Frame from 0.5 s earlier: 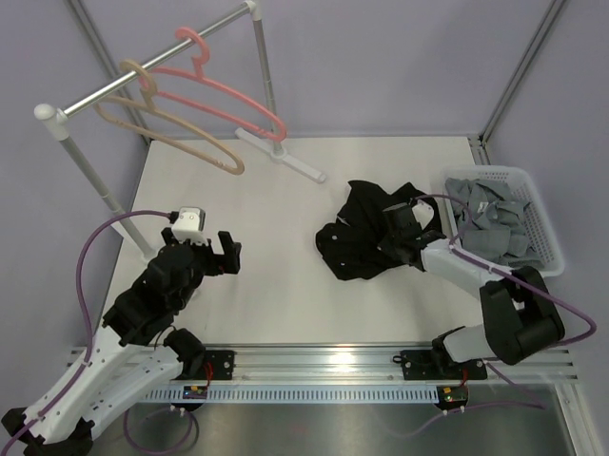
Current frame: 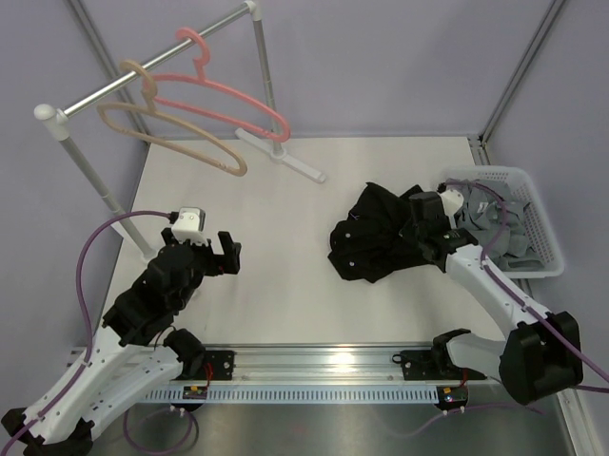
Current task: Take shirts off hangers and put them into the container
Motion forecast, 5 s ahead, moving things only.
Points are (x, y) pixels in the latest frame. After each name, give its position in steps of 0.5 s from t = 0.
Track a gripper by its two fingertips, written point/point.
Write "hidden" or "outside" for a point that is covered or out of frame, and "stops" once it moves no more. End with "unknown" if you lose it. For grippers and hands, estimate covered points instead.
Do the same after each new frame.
black shirt: (383, 233) (384, 233) (385, 234) (385, 234) (383, 231) (456, 177) (508, 163) (486, 218) (482, 219) stops
robot's right gripper: (408, 230)/(409, 230) (401, 227)/(429, 242) (386, 201)/(416, 213) (381, 231)/(405, 243) (383, 224)/(383, 224) (512, 82)/(512, 82) outside (505, 209)/(505, 209) (484, 219)/(490, 230) (447, 169)/(473, 185) (404, 221)/(434, 212)

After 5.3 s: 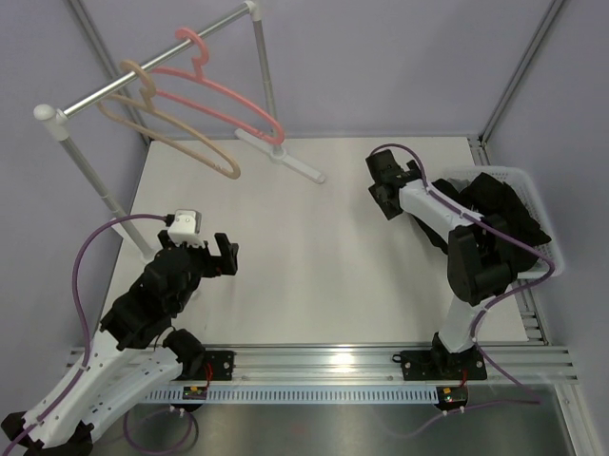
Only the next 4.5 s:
robot's left gripper: (200, 242)/(236, 244) (201, 242)/(237, 244) (201, 242)/(237, 244) (200, 242)/(236, 244) (199, 242)/(234, 244) (198, 242)/(234, 244) (199, 242)/(235, 244) (195, 241)/(231, 242) (169, 232)/(207, 231) (121, 239)/(163, 235)
robot's right gripper: (403, 210)/(429, 194) (409, 213)/(429, 196) (419, 203)/(419, 203) (479, 163)/(479, 163) (513, 224)/(513, 224) (494, 223)/(499, 229) (498, 175)/(519, 196) (466, 186)/(494, 200) (474, 213)/(514, 222) (483, 247)/(528, 253)

